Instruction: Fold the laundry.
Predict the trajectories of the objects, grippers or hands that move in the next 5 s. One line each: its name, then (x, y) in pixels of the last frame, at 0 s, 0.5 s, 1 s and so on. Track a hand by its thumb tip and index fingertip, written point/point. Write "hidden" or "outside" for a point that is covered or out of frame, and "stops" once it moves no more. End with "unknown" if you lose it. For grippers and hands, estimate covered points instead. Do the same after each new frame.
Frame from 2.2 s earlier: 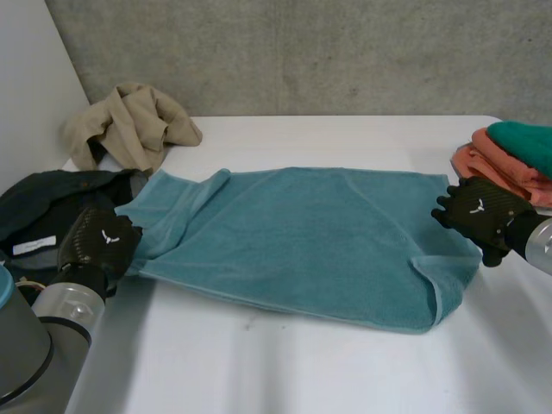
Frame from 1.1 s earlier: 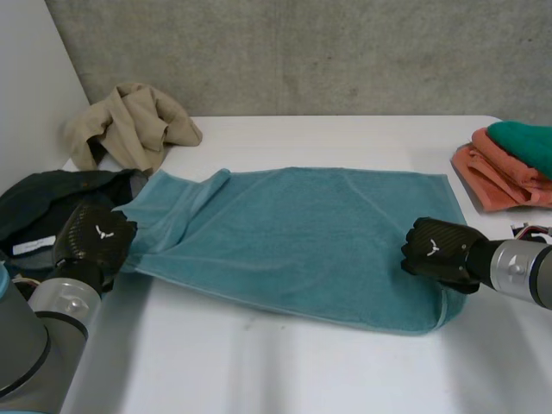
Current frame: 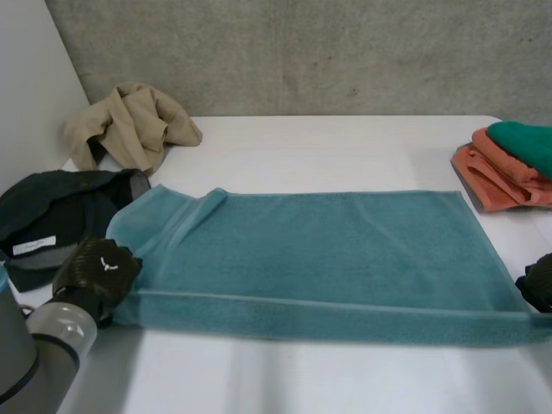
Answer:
teal blue towel: (313, 267) (313, 268) (315, 232) (311, 226) (300, 256) (289, 286) (283, 275) (279, 255) (276, 239) stops
left robot hand: (123, 292)/(139, 267) (133, 285)/(147, 264) (132, 200)/(142, 176) (126, 194)/(135, 169) (119, 279)/(130, 256) (112, 363)/(124, 342) (126, 311)/(138, 283) (145, 225)/(155, 187) (138, 155)/(150, 95) (113, 197)/(126, 121) (103, 254)/(116, 173)
right robot hand: (542, 311)/(519, 285) (534, 321)/(506, 308) (506, 231)/(478, 207) (507, 198)/(480, 173) (527, 257)/(503, 232) (546, 316)/(526, 291) (533, 275)/(511, 238) (511, 209)/(487, 158) (486, 174)/(459, 107) (483, 223)/(461, 173) (488, 268)/(474, 244)

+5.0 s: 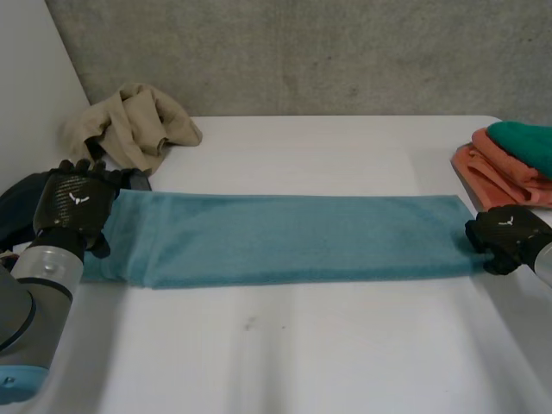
teal blue towel: (276, 239) (335, 250) (328, 254) (304, 258) (290, 260) (290, 260) (290, 260) (290, 258) (310, 263) (299, 271) (283, 275)
left robot hand: (103, 254)/(116, 173) (102, 256)/(117, 175) (100, 250)/(116, 170) (98, 241)/(113, 163) (128, 239)/(148, 160) (207, 246)/(236, 161) (254, 270)/(284, 196) (224, 253)/(243, 193) (189, 246)/(204, 181) (154, 241)/(167, 158) (179, 262)/(191, 174)
right robot hand: (488, 268)/(474, 244) outside outside outside (234, 268)/(199, 235) (339, 280)/(300, 221) (384, 308)/(349, 248) (386, 308)/(359, 256) (409, 286)/(387, 251) (296, 309)/(272, 290) (252, 324)/(223, 291)

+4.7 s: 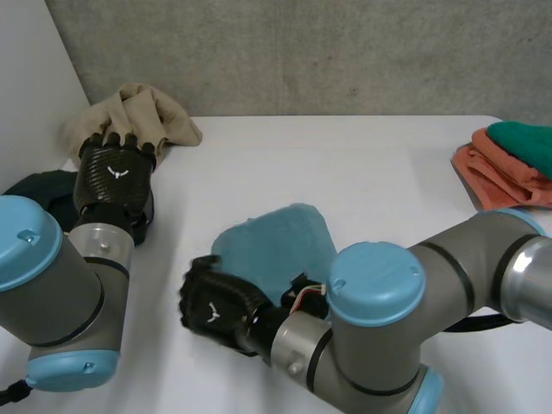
teal blue towel: (283, 274) (283, 275) (284, 276) (283, 276) (283, 275) (285, 272) (285, 272) (285, 272) (288, 266) (335, 212) (414, 177)
left robot hand: (140, 237)/(150, 146) (205, 279)/(219, 193) (240, 298)/(256, 213) (216, 284)/(231, 198) (192, 280)/(201, 195) (188, 281)/(196, 197) (185, 281)/(191, 197) (183, 283)/(189, 199) (182, 284)/(189, 200) (180, 283)/(186, 199) (178, 284)/(184, 201)
right robot hand: (211, 332)/(184, 319) (280, 319)/(249, 272) (329, 310)/(293, 240) (334, 318)/(292, 247) (321, 331)/(283, 268) (322, 314)/(288, 269) (329, 323)/(289, 264) (327, 320)/(288, 264) (324, 301)/(291, 260) (360, 229)/(331, 193) outside

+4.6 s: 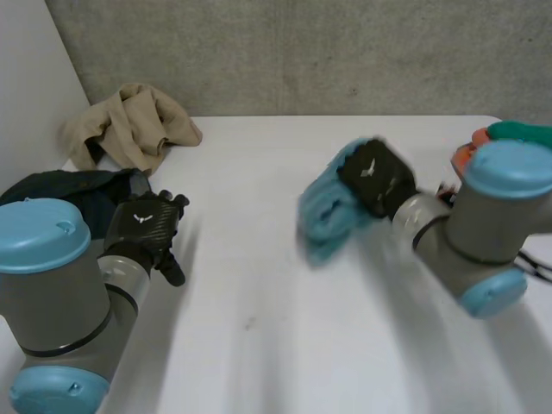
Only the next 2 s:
teal blue towel: (347, 198) (431, 172) (516, 146) (532, 141) (531, 143)
left robot hand: (179, 283)/(185, 199) (178, 284)/(183, 201) (176, 286)/(181, 203) (174, 280)/(179, 197) (169, 254)/(171, 168)

